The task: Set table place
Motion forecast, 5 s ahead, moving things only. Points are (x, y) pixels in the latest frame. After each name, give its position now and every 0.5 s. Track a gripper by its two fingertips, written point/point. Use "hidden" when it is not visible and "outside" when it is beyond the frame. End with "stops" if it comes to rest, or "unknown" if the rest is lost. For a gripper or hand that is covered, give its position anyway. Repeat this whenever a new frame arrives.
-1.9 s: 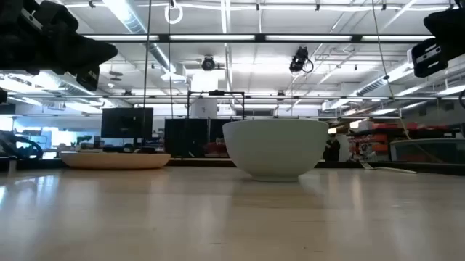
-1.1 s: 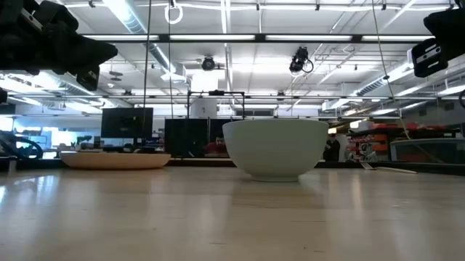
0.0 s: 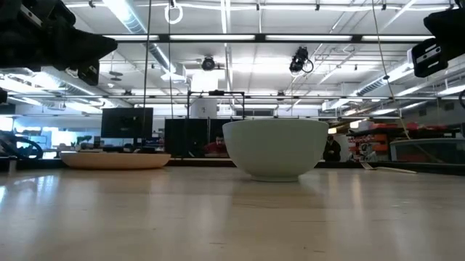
orange plate: (116, 160) (116, 160) (116, 160) (116, 160) (116, 160) (116, 160) (116, 160) (113, 159) (131, 145) (166, 127) (146, 136)
robot's left gripper: (117, 46)/(115, 43) (123, 51)/(123, 51) (131, 64)/(131, 64) (134, 88)/(134, 88) (139, 120)/(140, 120) (144, 136)/(150, 135) (142, 156)/(155, 156) (146, 167)/(150, 167) (160, 141)/(160, 141) (184, 110)/(184, 110) (145, 120)/(145, 120)
robot's right gripper: (431, 21)/(427, 24) (431, 21)/(427, 24) (431, 21)/(427, 24) (429, 6)/(424, 9) (393, 9)/(392, 10) outside outside outside outside outside outside

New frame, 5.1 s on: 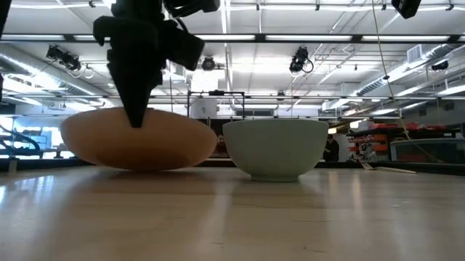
orange plate: (139, 139) (134, 157) (132, 159) (132, 165) stops
pale green bowl: (275, 149) (275, 149) (275, 149) (275, 149) (275, 149) (275, 149) (275, 149) (277, 147) (274, 121) (226, 63) (179, 95)
robot's left gripper: (140, 129)/(139, 129) (128, 163)/(128, 163) (128, 166)/(127, 167) (145, 145)/(143, 142) (177, 53)/(178, 47) outside outside outside outside outside outside
robot's right gripper: outside outside outside outside (342, 22)/(342, 22) (319, 76)/(323, 80) (299, 115)/(304, 120) (292, 139)/(297, 143) (292, 126)/(293, 126) (236, 71)/(236, 71) (196, 108)/(196, 108)

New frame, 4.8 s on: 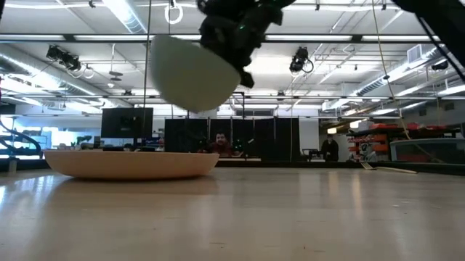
orange plate: (132, 165) (132, 165) (132, 165) (132, 165) (132, 165) (132, 165) (132, 165) (132, 165) (132, 165) (172, 166) (212, 167)
pale green bowl: (193, 74) (158, 126) (152, 134) (145, 142) (146, 142) (146, 142) (146, 142) (146, 142) (146, 142) (178, 142) (210, 142)
robot's left gripper: outside outside outside outside outside outside outside (50, 83)/(57, 82) (59, 152)/(69, 153) (84, 165)/(94, 164) (144, 173)/(152, 169)
robot's right gripper: (210, 90)/(210, 91) (184, 126)/(185, 127) (181, 131)/(182, 132) (174, 127)/(178, 131) (189, 74)/(195, 82) (257, 11)/(257, 12) outside outside outside stops

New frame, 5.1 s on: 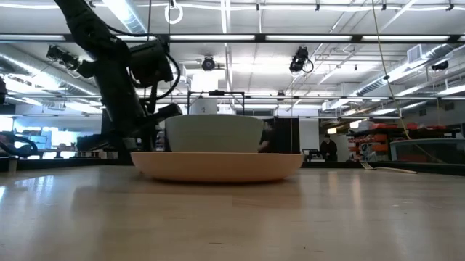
wooden spoon: hidden hidden hidden hidden hidden hidden hidden hidden hidden (48, 21) (132, 66)
robot's left gripper: (148, 173)/(156, 170) (136, 117)/(143, 115) outside outside outside outside outside outside outside (67, 26)/(68, 25) (174, 83)/(175, 83)

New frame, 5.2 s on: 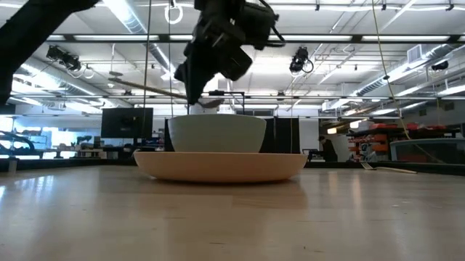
wooden spoon: (167, 93) (166, 109) (187, 126) stops
robot's left gripper: (190, 103)/(191, 103) (191, 119)/(192, 119) (198, 122)/(200, 120) (218, 96)/(221, 92) (214, 19)/(215, 17) outside outside stops
robot's right gripper: outside outside outside outside (350, 56)/(350, 56) (371, 125)/(372, 125) (364, 148)/(373, 148) (364, 157)/(374, 156) (339, 137)/(349, 139) (352, 153)/(362, 153) (363, 159)/(373, 157)

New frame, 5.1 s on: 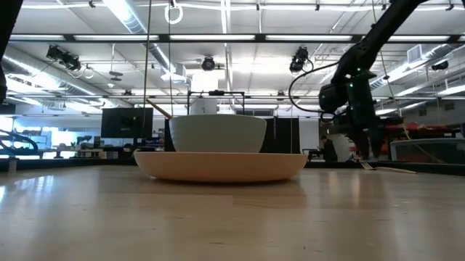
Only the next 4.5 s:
wooden fork: (388, 169) (388, 169) (388, 169) (384, 169) (377, 170) (375, 170) (373, 170) (370, 160) (363, 150) (353, 165)
robot's right gripper: (366, 159)/(376, 158) (369, 158)/(378, 156) (375, 168)/(381, 166) (374, 168)/(375, 167) (367, 168)/(367, 168) (358, 156)/(364, 156) (360, 172)/(369, 172) (362, 170)/(363, 170) (355, 143)/(355, 143) (342, 159)/(343, 159)

